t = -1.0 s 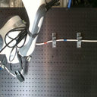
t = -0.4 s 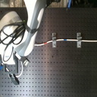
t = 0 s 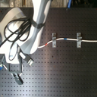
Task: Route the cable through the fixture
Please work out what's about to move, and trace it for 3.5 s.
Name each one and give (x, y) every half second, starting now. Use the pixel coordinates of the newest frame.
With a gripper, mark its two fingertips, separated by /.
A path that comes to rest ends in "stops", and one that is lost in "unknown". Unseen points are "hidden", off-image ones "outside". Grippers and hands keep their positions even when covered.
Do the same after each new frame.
white cable with red and blue marks: (41, 47) (42, 51) (42, 52) (42, 51) (42, 50) stops
robot's right gripper: (21, 44)/(21, 43) (26, 43)/(26, 42) (27, 40)/(27, 39) (27, 39)/(27, 38) (26, 38)/(26, 37) (26, 39)/(27, 38) (25, 39)/(25, 38) (24, 40)/(24, 39)

